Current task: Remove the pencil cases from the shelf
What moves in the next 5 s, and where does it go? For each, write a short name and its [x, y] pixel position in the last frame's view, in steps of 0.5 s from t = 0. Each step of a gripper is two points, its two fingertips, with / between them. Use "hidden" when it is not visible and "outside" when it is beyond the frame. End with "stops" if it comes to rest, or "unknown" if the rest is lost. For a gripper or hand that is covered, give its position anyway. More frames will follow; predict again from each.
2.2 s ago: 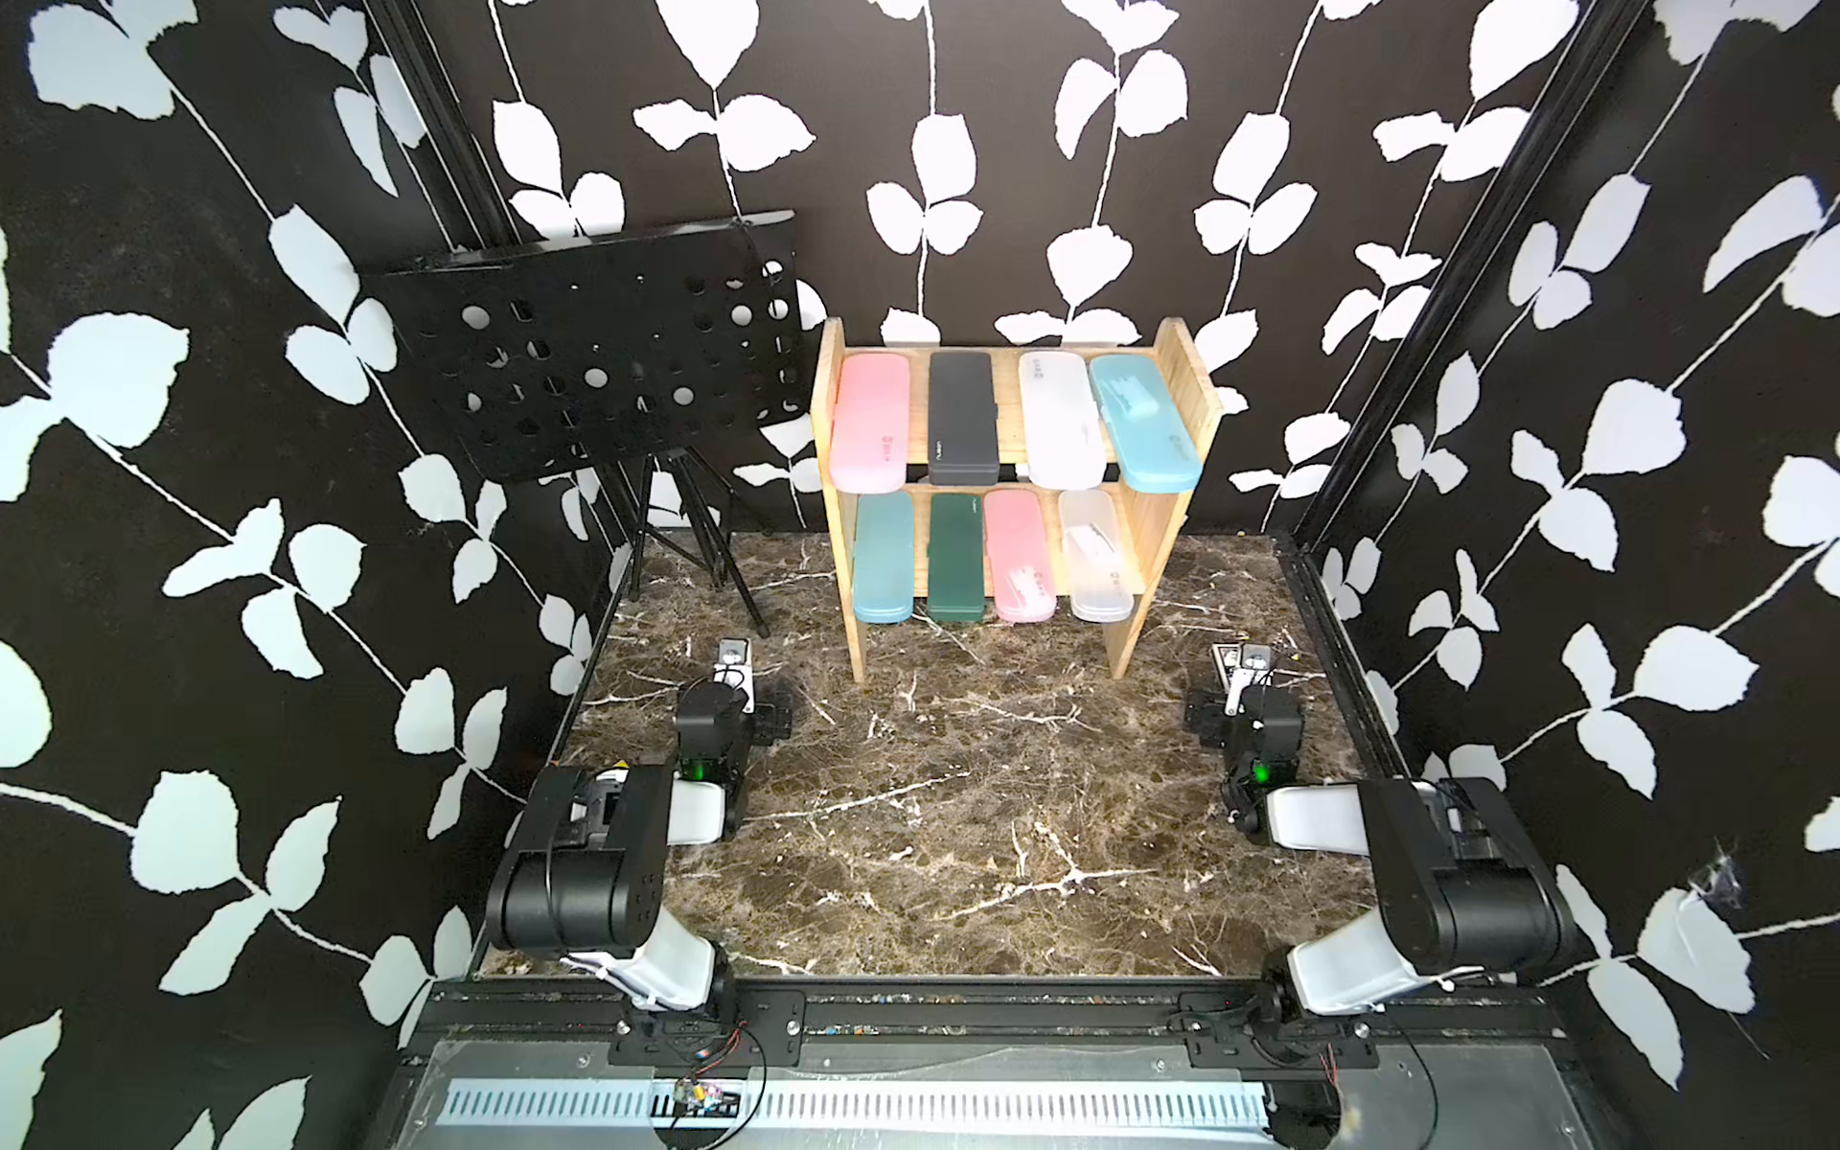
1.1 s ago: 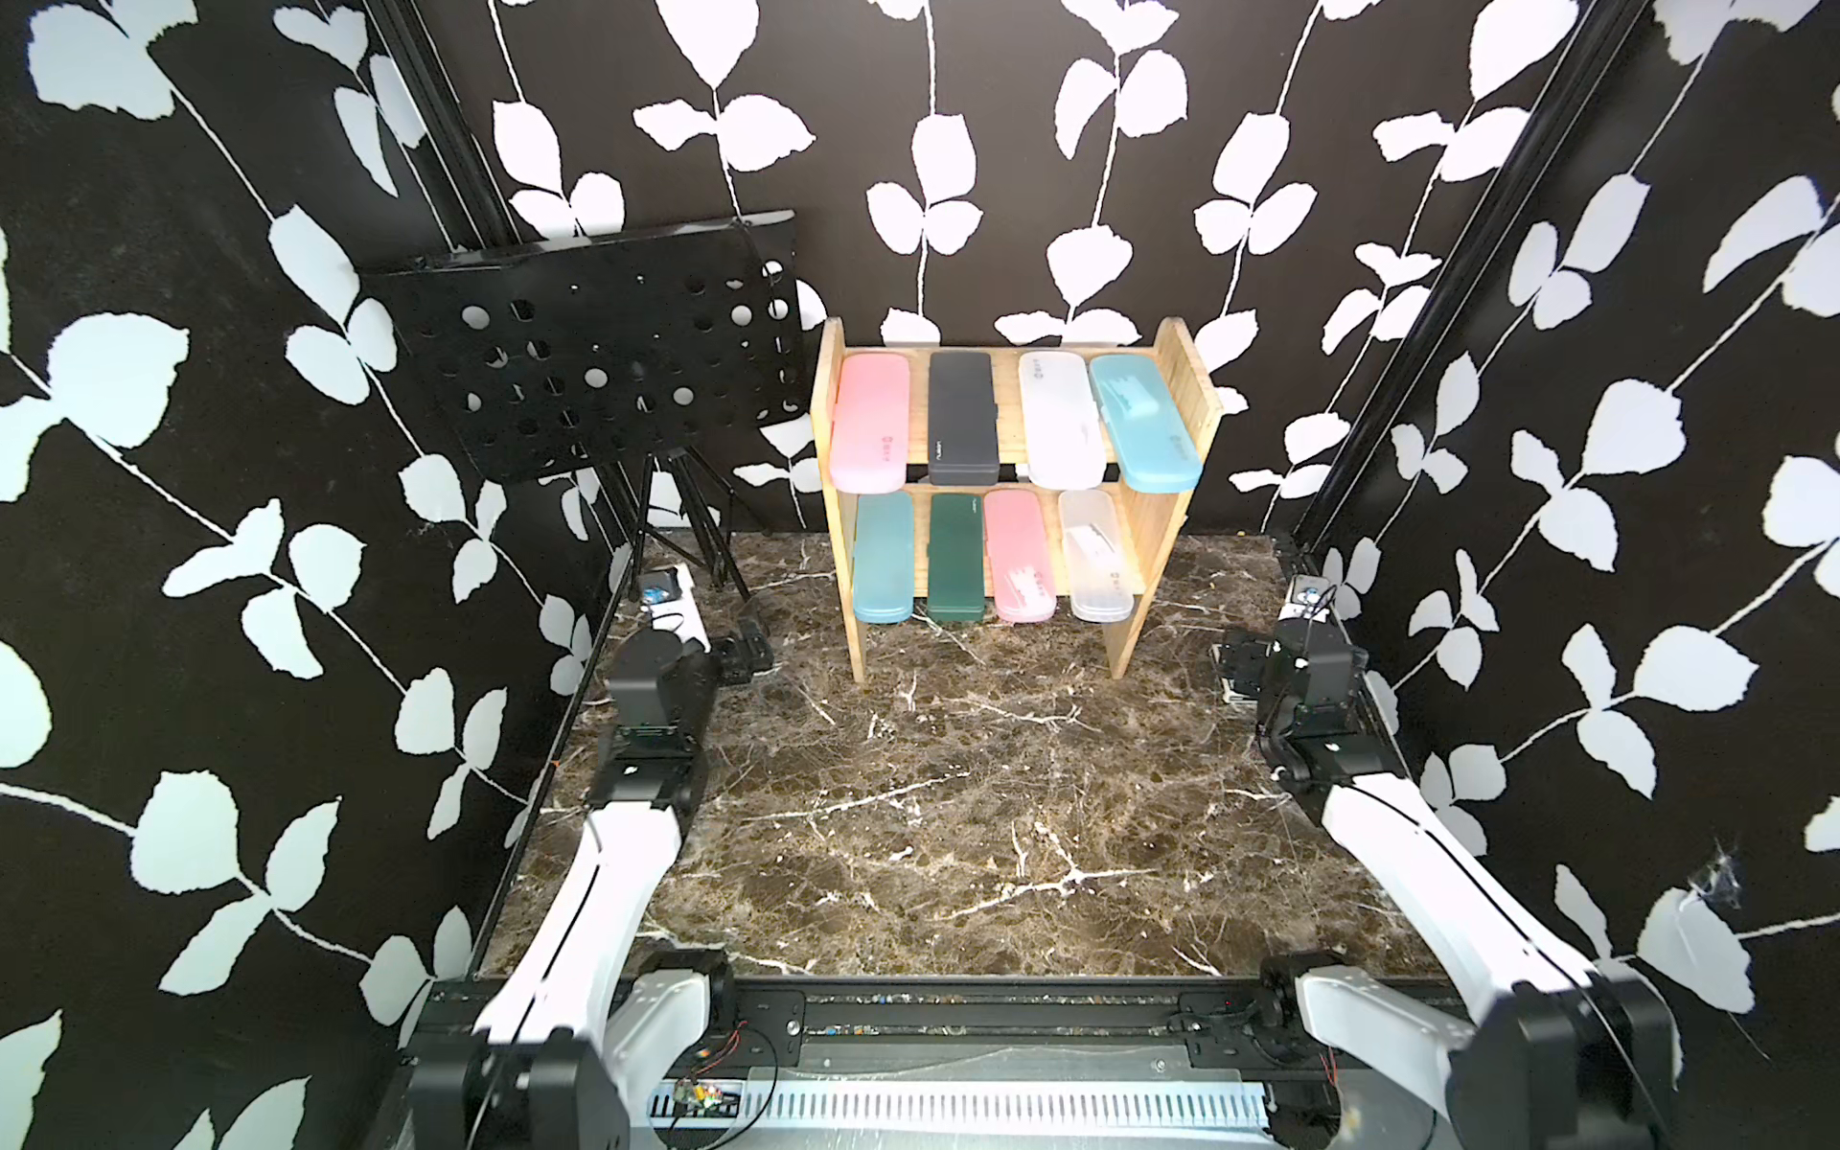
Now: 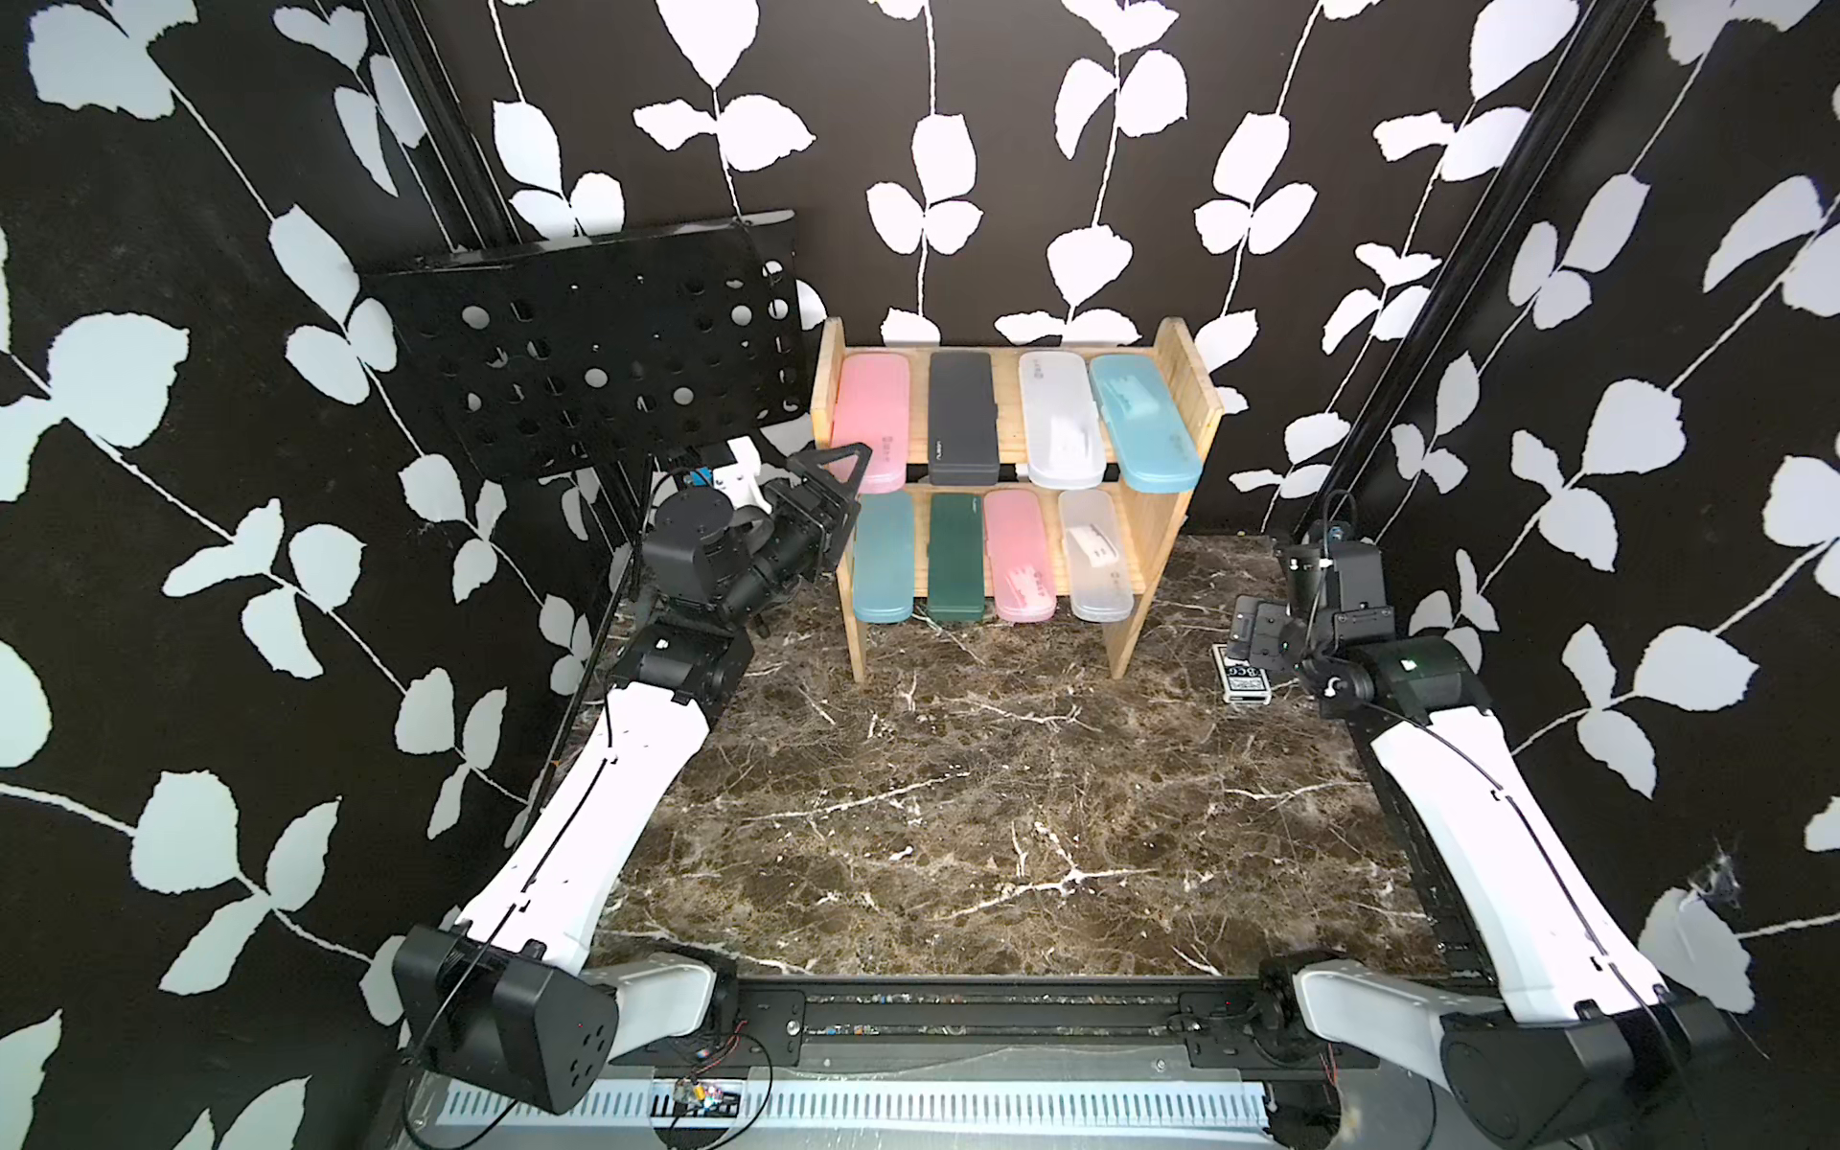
pink pencil case: [871, 420] [871, 415] [874, 376] [878, 351] [870, 375] [848, 389] [850, 400] [932, 470] [1080, 607] [1200, 760] [1230, 778]
robot's left gripper: [854, 500]/[866, 449] [868, 470]/[872, 448] [866, 461]/[868, 451] [859, 423]/[868, 425] [844, 492]/[860, 503] [826, 502]/[843, 512] [827, 508]/[844, 518] [806, 505]/[851, 531] [756, 495]/[856, 540] [771, 523]/[865, 564] [775, 551]/[866, 590]
robot's right gripper: [1246, 618]/[1336, 633] [1246, 610]/[1334, 623] [1245, 608]/[1331, 621] [1231, 504]/[1324, 514] [858, 462]/[935, 453] [804, 428]/[876, 422] [786, 426]/[854, 425] [793, 433]/[849, 431] [1071, 625]/[1134, 615] [1174, 777]/[1239, 777] [1196, 780]/[1255, 782]

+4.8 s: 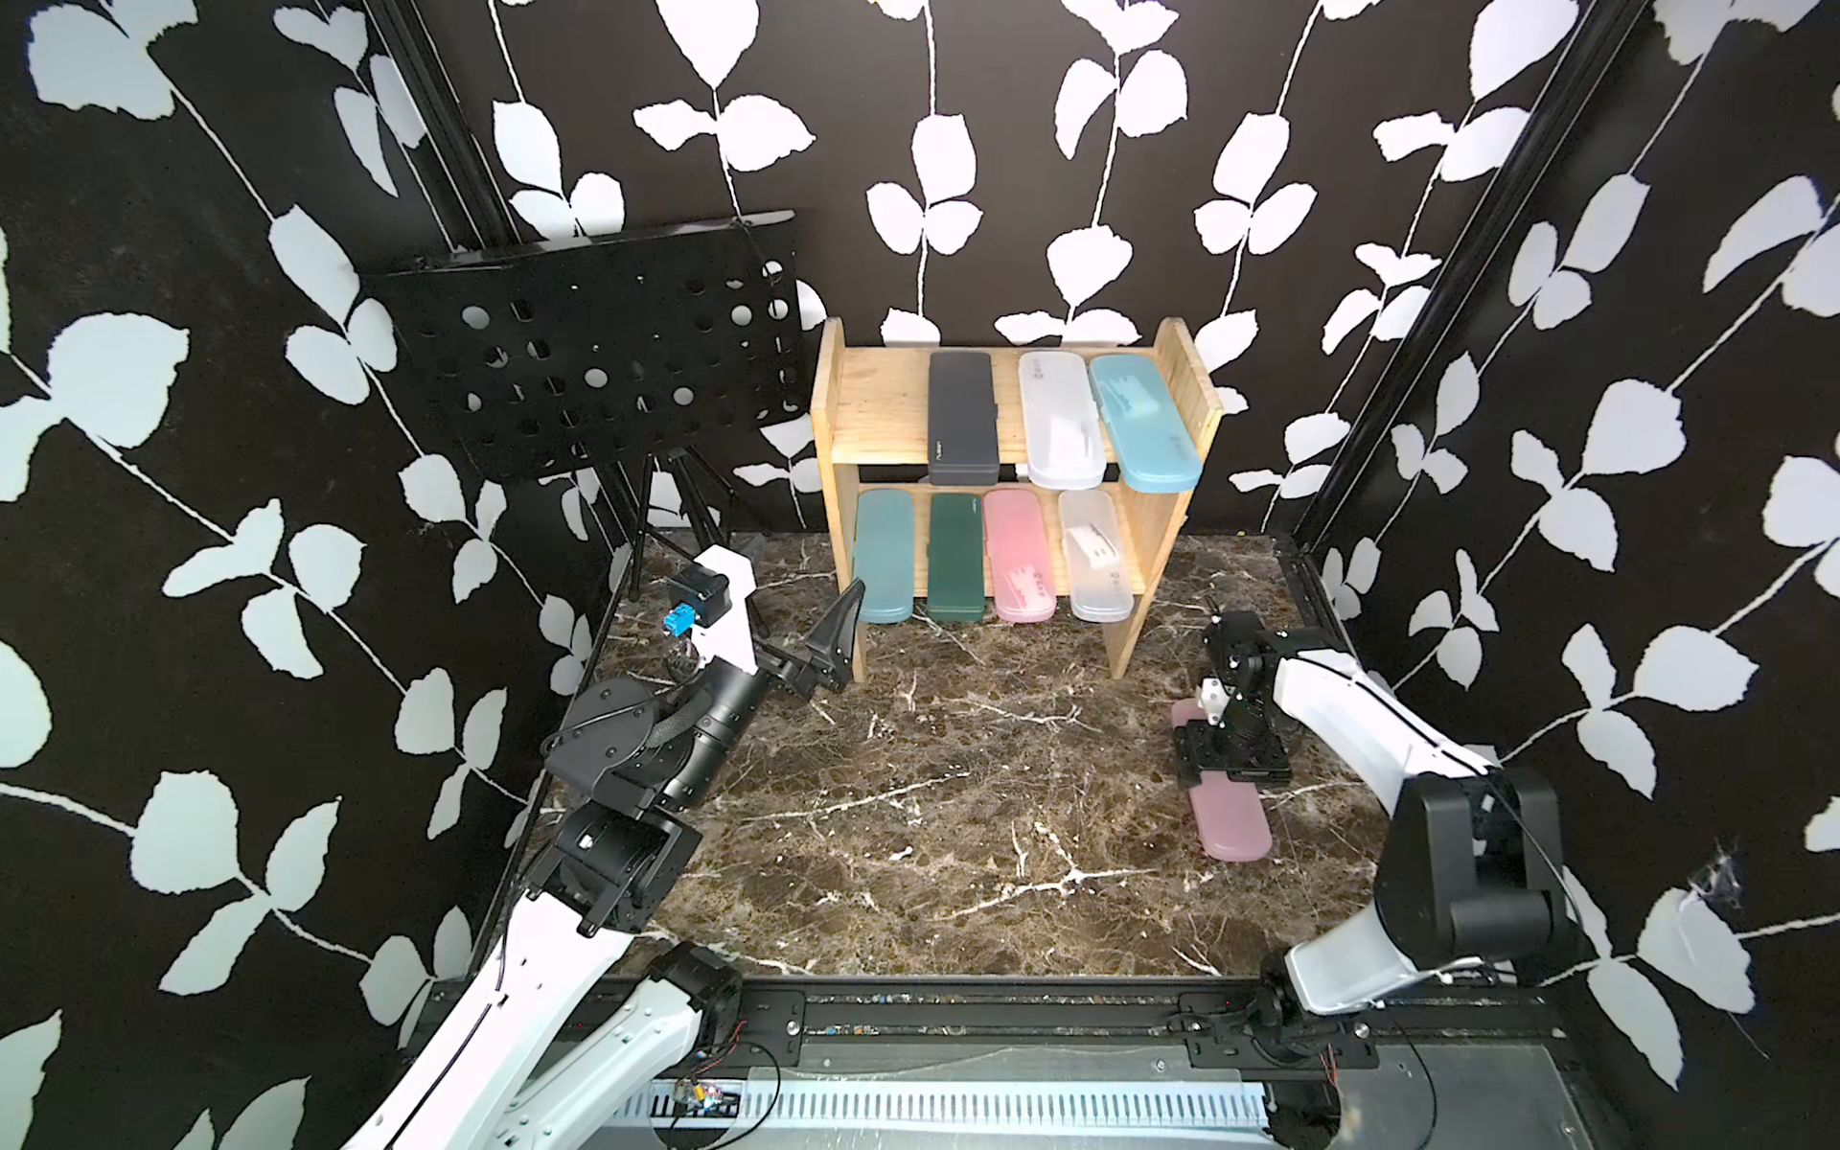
pink pencil case: [1219, 779] [1248, 776] stops
black pencil case: [963, 417] [963, 417] [963, 417] [963, 417] [963, 417] [963, 417] [965, 414] [972, 403] [914, 417] [865, 466] [845, 474]
robot's left gripper: [770, 543]/[862, 583] [776, 556]/[866, 593] [781, 561]/[869, 595] [784, 557]/[871, 580] [861, 514]/[927, 508] [927, 486]/[967, 445] [950, 469]/[968, 444] [956, 464]/[964, 454] [894, 499]/[908, 499] [837, 548]/[855, 555] [820, 559]/[839, 568]
robot's right gripper: [1184, 786]/[1245, 788] [1215, 785]/[1272, 786] [1222, 789]/[1283, 790] [1222, 746]/[1297, 748] [1241, 601]/[1327, 614] [1226, 589]/[1311, 605] [1217, 586]/[1299, 601] [1214, 576]/[1299, 588] [1170, 512]/[1249, 519] [897, 521]/[971, 501] [817, 495]/[893, 483]

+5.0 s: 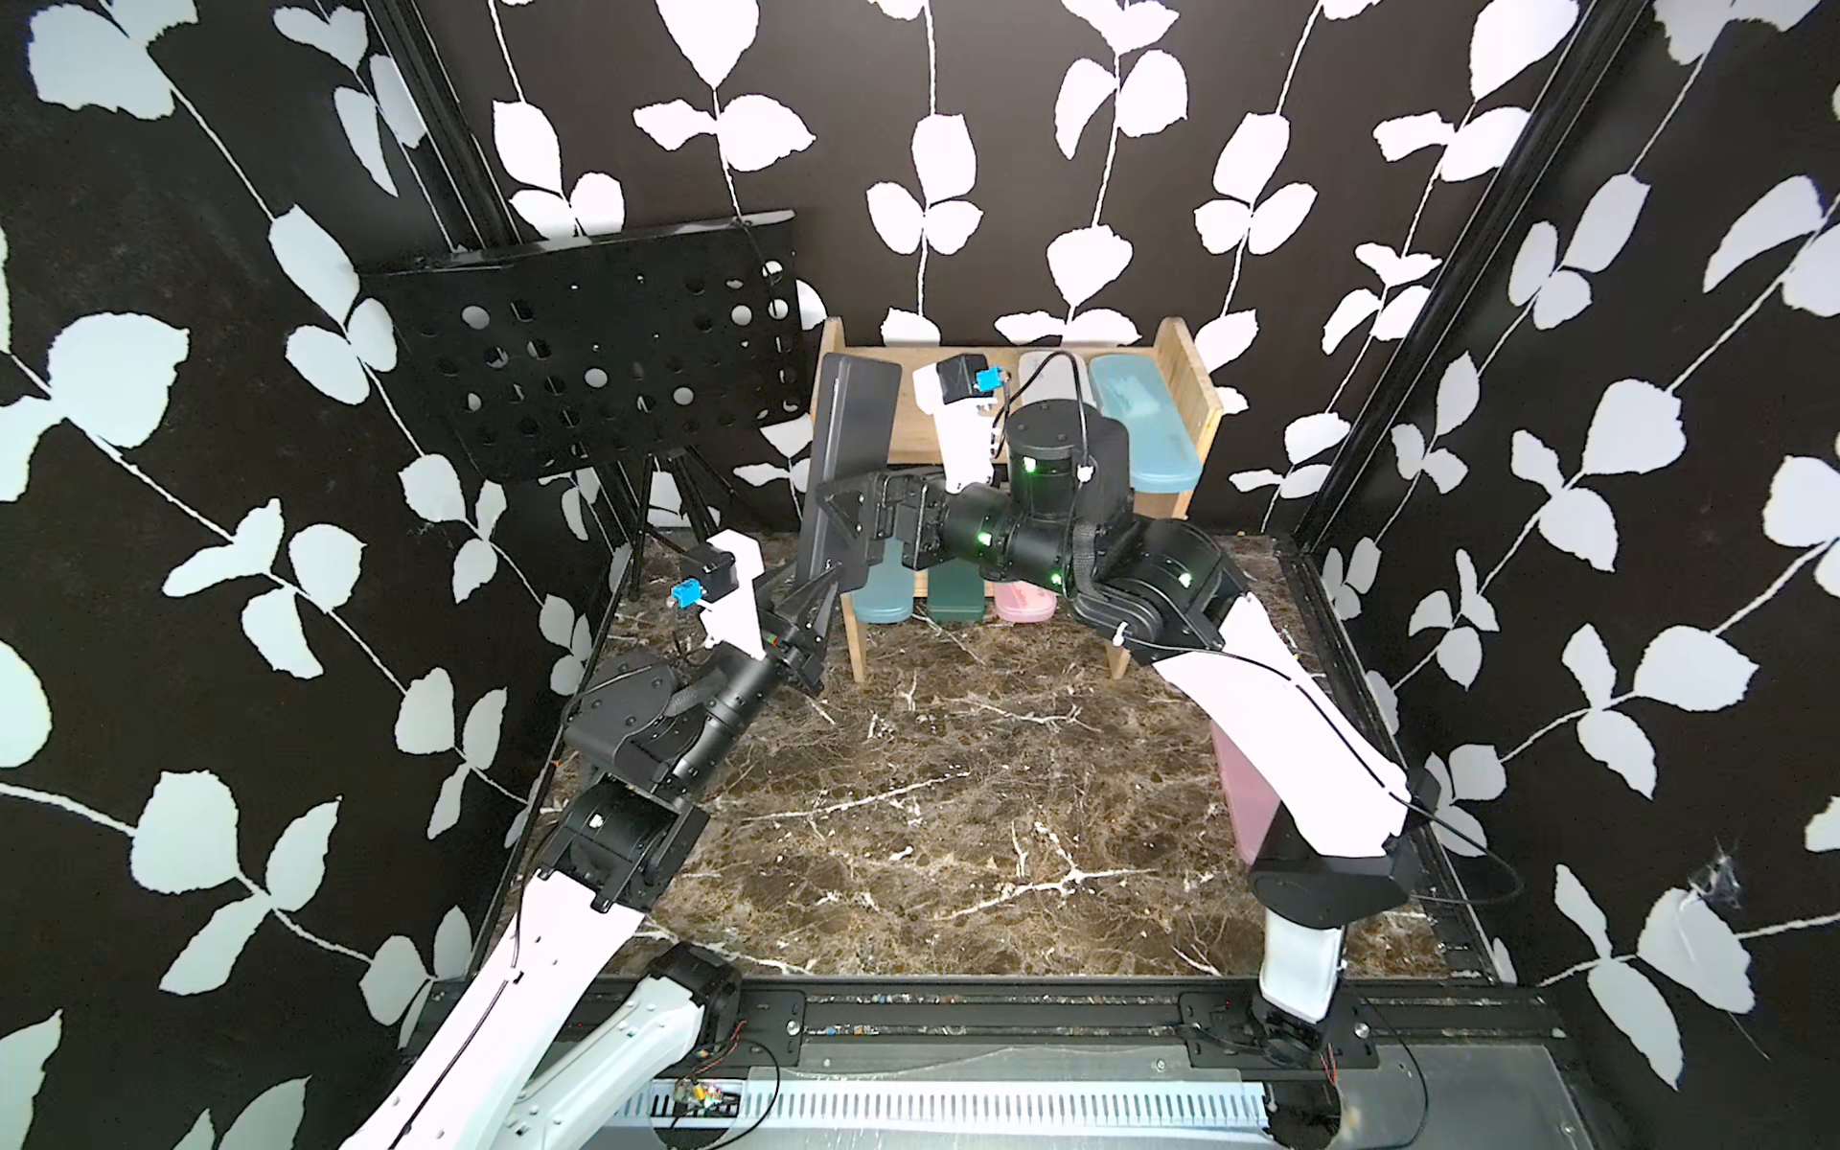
black pencil case: [845, 474] [837, 483] [837, 489] [923, 543] [1129, 672] [1169, 742] [1185, 773] [1185, 785] stops
robot's left gripper: [820, 559]/[839, 568] [817, 569]/[836, 577] [812, 574]/[831, 582] [767, 560]/[853, 589] [771, 562]/[855, 585] [776, 564]/[859, 587] [776, 571]/[859, 593] [773, 576]/[857, 597] [796, 568]/[873, 581] [943, 495]/[978, 462] [1030, 479]/[1056, 429]
robot's right gripper: [817, 495]/[893, 483] [795, 485]/[867, 479] [782, 508]/[842, 503] [854, 548]/[910, 538] [1123, 746]/[1179, 743] [1141, 778]/[1196, 777] [1154, 787]/[1209, 785] [1157, 799]/[1218, 796] [1160, 748]/[1235, 748] [1189, 666]/[1272, 674] [1189, 656]/[1272, 666]

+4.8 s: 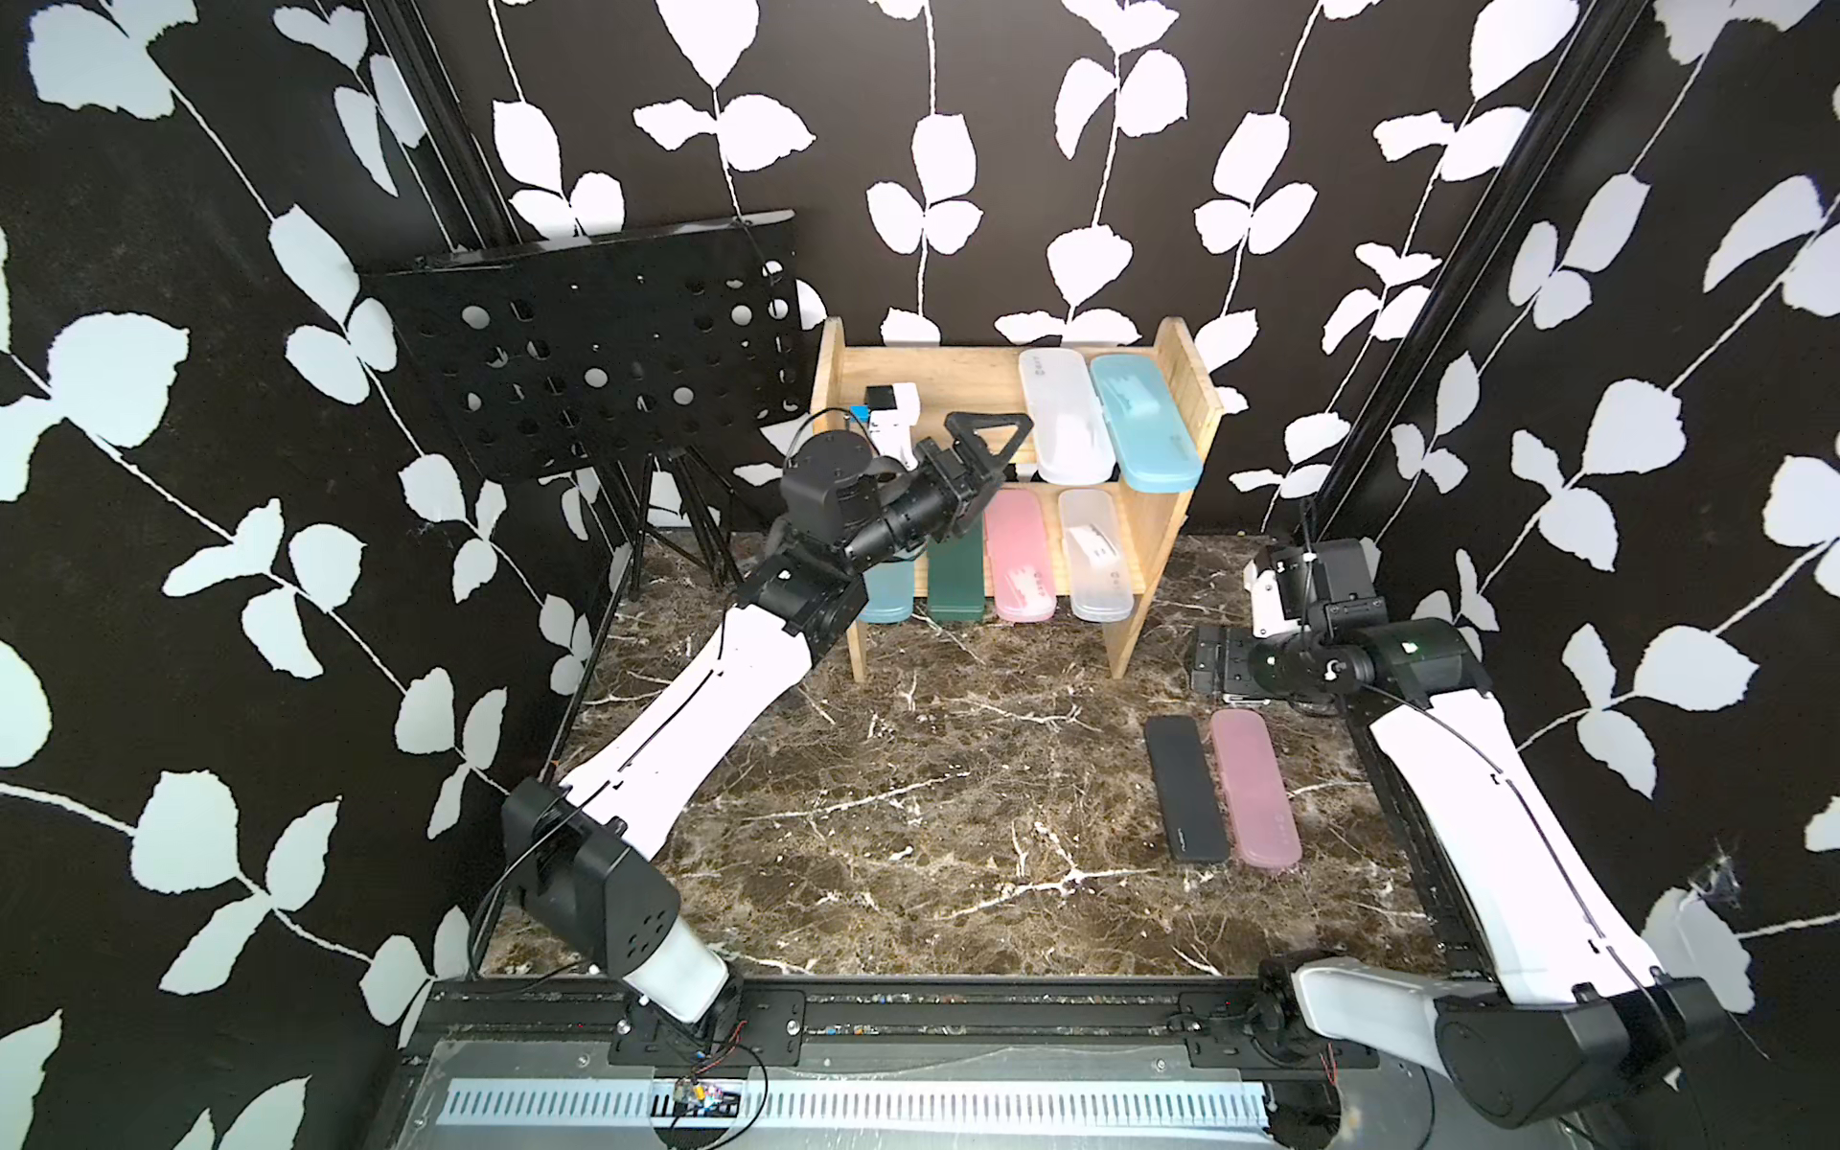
translucent white pencil case: [1067, 417] [1067, 414] [1064, 410] [1042, 411] [978, 438] [938, 457] [939, 473] [1041, 603] [1110, 733] [1113, 778] [1113, 790]
robot's left gripper: [1003, 472]/[1030, 422] [1058, 477]/[1081, 434] [1070, 465]/[1079, 449] [1039, 472]/[1046, 466] [963, 554]/[974, 559] [933, 554]/[945, 561] [920, 553]/[947, 570] [840, 547]/[918, 575] [850, 553]/[928, 571] [858, 562]/[933, 578] [859, 566]/[934, 581]
robot's right gripper: [1188, 661]/[1271, 671] [1190, 655]/[1272, 666] [1187, 658]/[1270, 667] [1198, 624]/[1282, 634] [1059, 516]/[1133, 505] [874, 482]/[951, 469] [883, 486]/[944, 476] [1009, 585]/[1072, 571] [1076, 763]/[1137, 762] [1073, 782]/[1130, 783] [1084, 797]/[1140, 799]

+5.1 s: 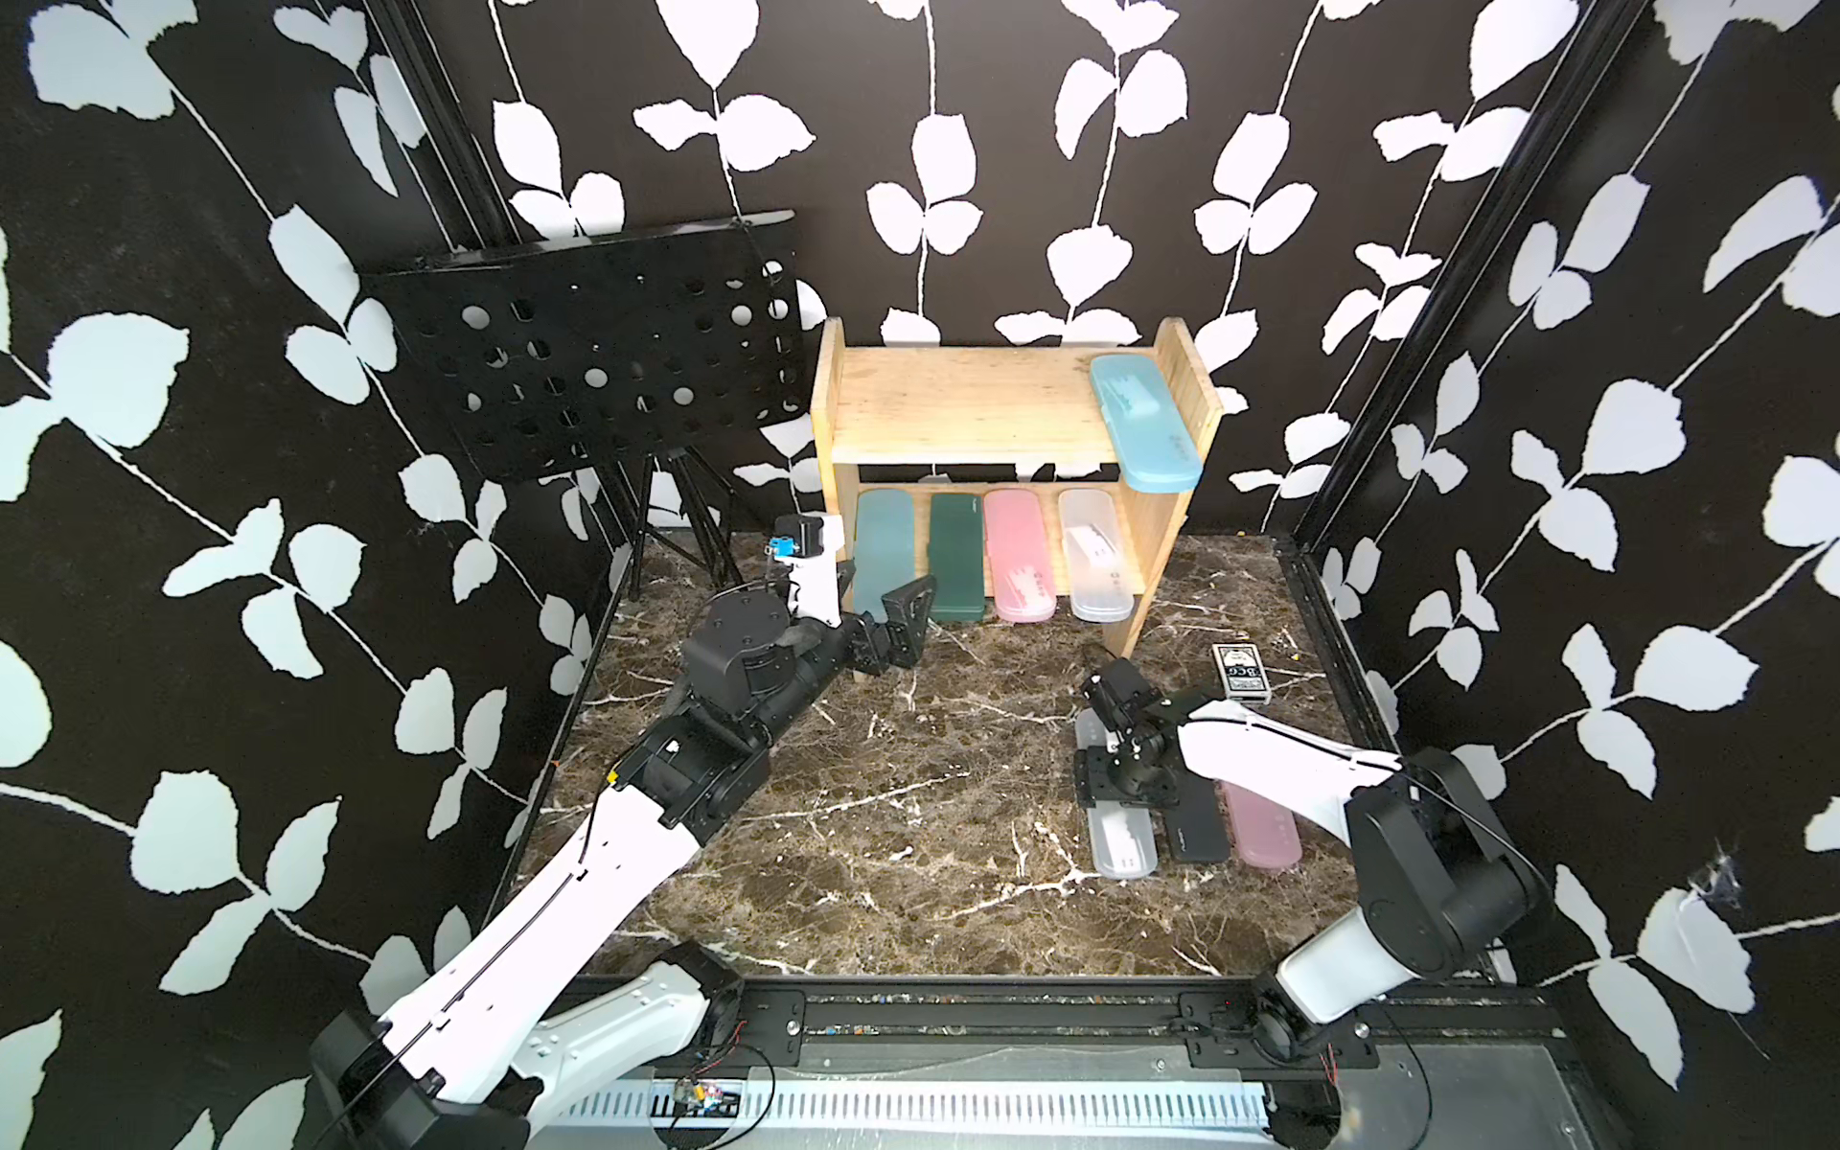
light blue pencil case: [1144, 423] [1144, 423] [1144, 423] [1144, 423] [1144, 423] [1144, 423] [1147, 413] [1144, 422] [1061, 479] [1041, 492] [1038, 492]
robot's left gripper: [859, 567]/[935, 582] [858, 570]/[934, 585] [863, 571]/[936, 580] [1022, 503]/[1063, 470] [1118, 485]/[1155, 439] [1149, 480]/[1175, 447] [1161, 476]/[1173, 460] [1150, 490]/[1158, 483] [1058, 572]/[1068, 574] [1036, 585]/[1045, 590] [1034, 586]/[1043, 592]
robot's right gripper: [1083, 796]/[1139, 798] [1091, 805]/[1147, 806] [1084, 786]/[1155, 787] [1137, 696]/[1214, 708] [1161, 703]/[1239, 722] [1165, 702]/[1242, 721] [1164, 702]/[1241, 721] [1172, 680]/[1249, 700] [1163, 568]/[1230, 583] [1007, 522]/[1073, 525] [984, 506]/[1055, 502]

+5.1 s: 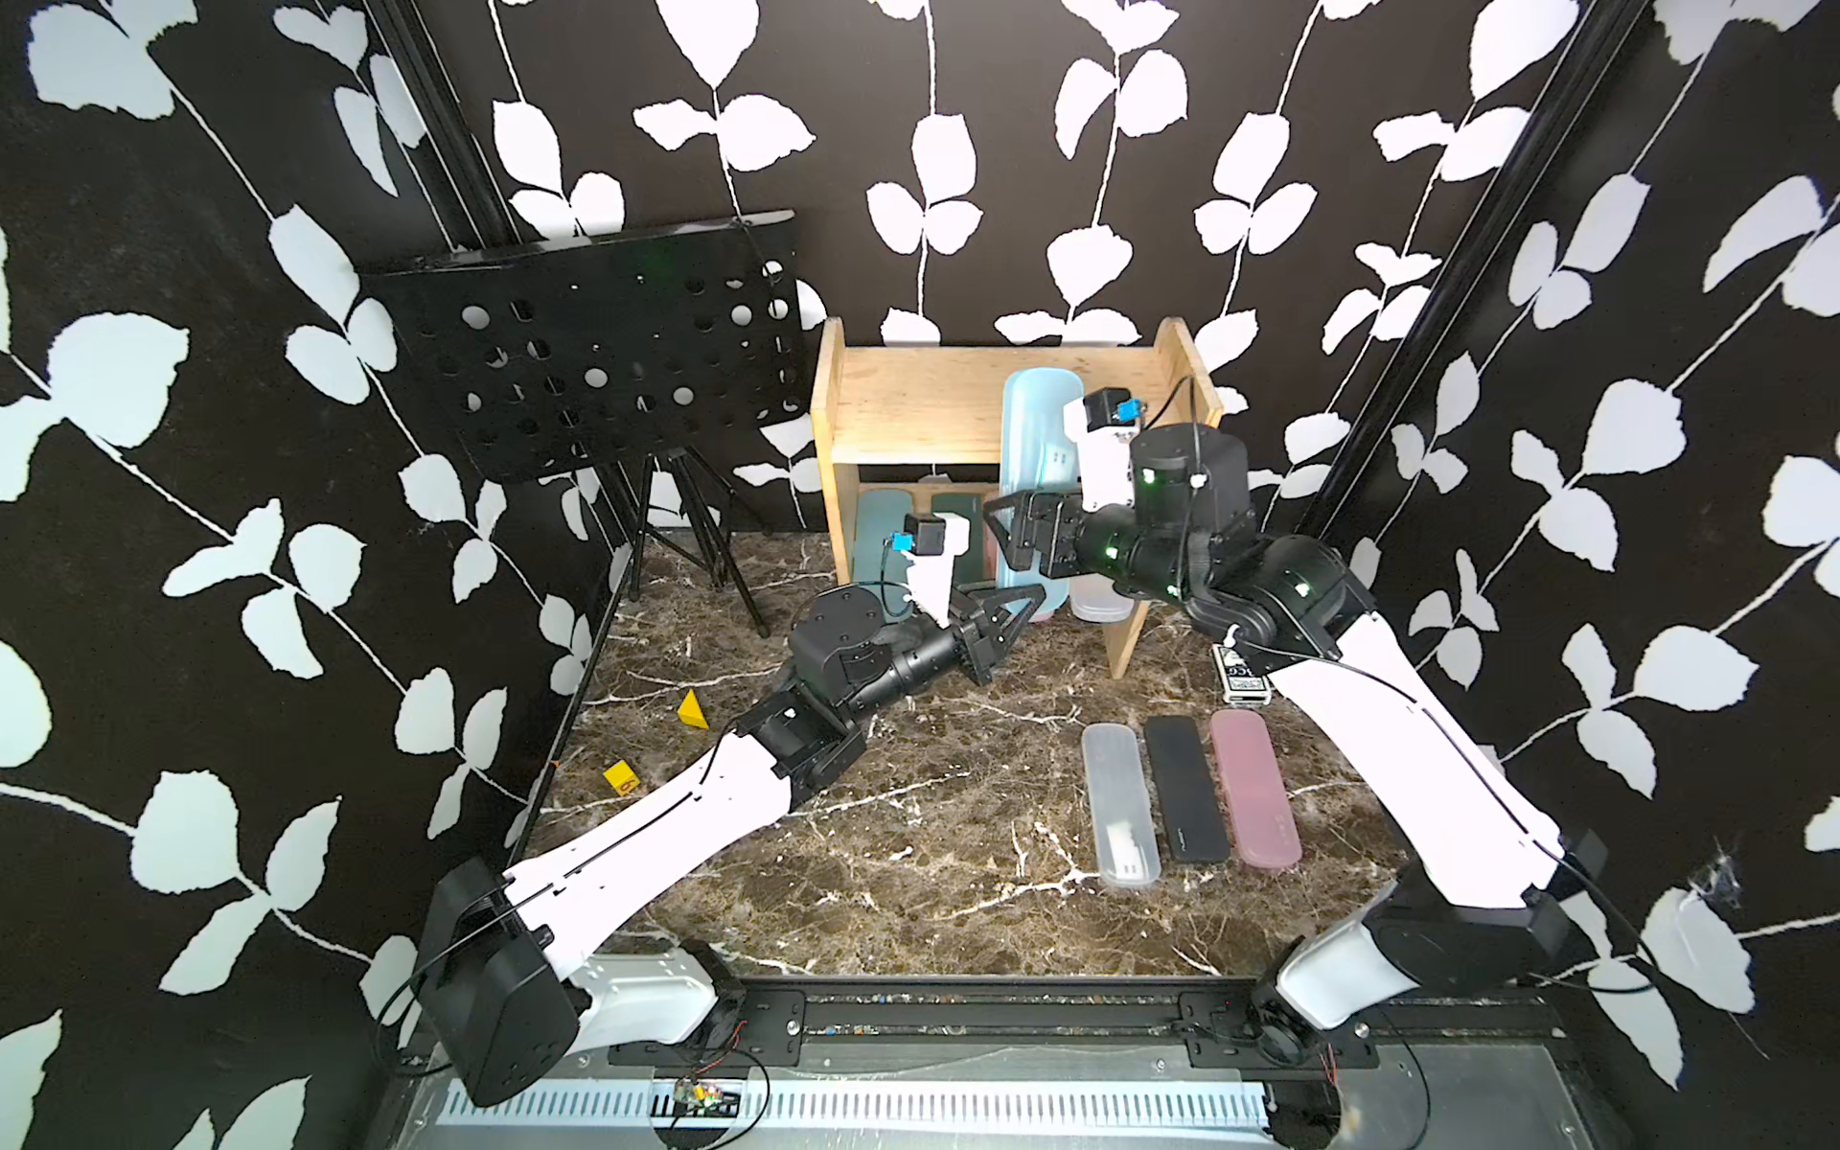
light blue pencil case: [1038, 492] [1058, 539] [1087, 666] [1072, 777] [1056, 788] [1057, 800] stops
robot's left gripper: [1034, 587]/[1043, 592] [985, 576]/[1045, 606] [887, 576]/[967, 604] [913, 597]/[988, 621] [908, 594]/[982, 615] [900, 601]/[973, 618] [898, 607]/[970, 624] [880, 609]/[952, 621] [818, 634]/[862, 601] [869, 628]/[887, 587] [873, 616]/[886, 582]
robot's right gripper: [984, 512]/[1049, 507] [997, 538]/[1060, 532] [1051, 720]/[1111, 717] [1027, 780]/[1084, 784] [1017, 794]/[1073, 796] [1024, 810]/[1080, 812] [1026, 815]/[1082, 816] [1022, 814]/[1087, 813] [1005, 728]/[1079, 722] [1021, 726]/[1096, 722] [1028, 723]/[1103, 720]

